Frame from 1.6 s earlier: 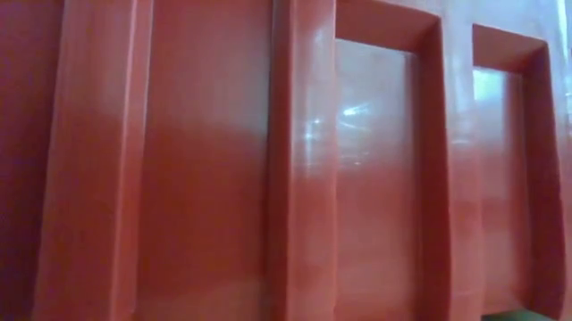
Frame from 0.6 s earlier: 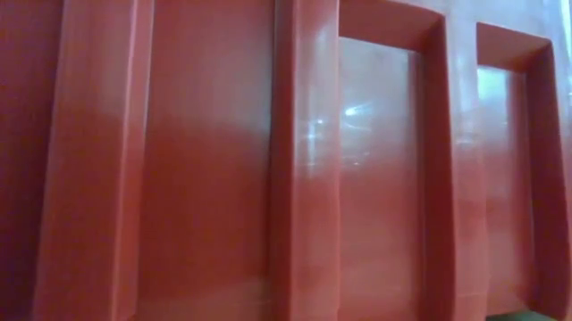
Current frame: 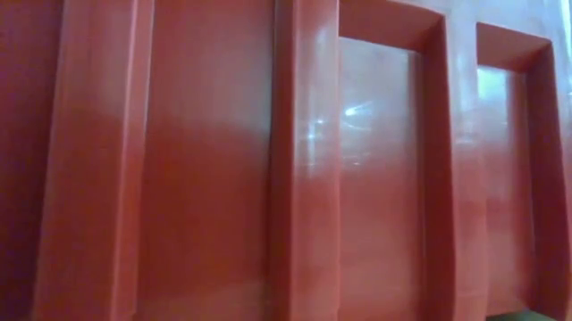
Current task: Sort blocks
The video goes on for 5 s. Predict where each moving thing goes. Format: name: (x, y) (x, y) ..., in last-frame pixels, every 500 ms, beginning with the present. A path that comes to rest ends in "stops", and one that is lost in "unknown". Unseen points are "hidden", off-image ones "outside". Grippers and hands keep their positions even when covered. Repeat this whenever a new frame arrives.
red plastic bin: (288, 159) (288, 159) (288, 159) (288, 159) (287, 159) (286, 158) (286, 135) (286, 122) stops

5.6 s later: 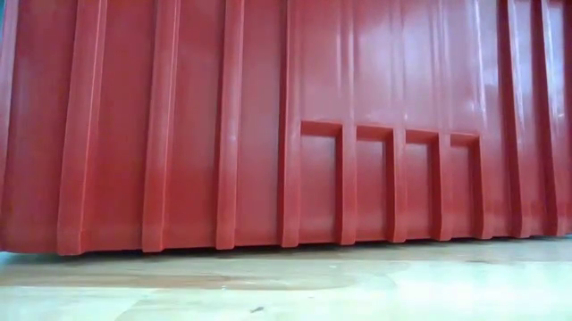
red plastic bin: (286, 122) (285, 122) (291, 121) (314, 117) stops
clear plastic container: hidden hidden (23, 54) (46, 120) (22, 130) stops

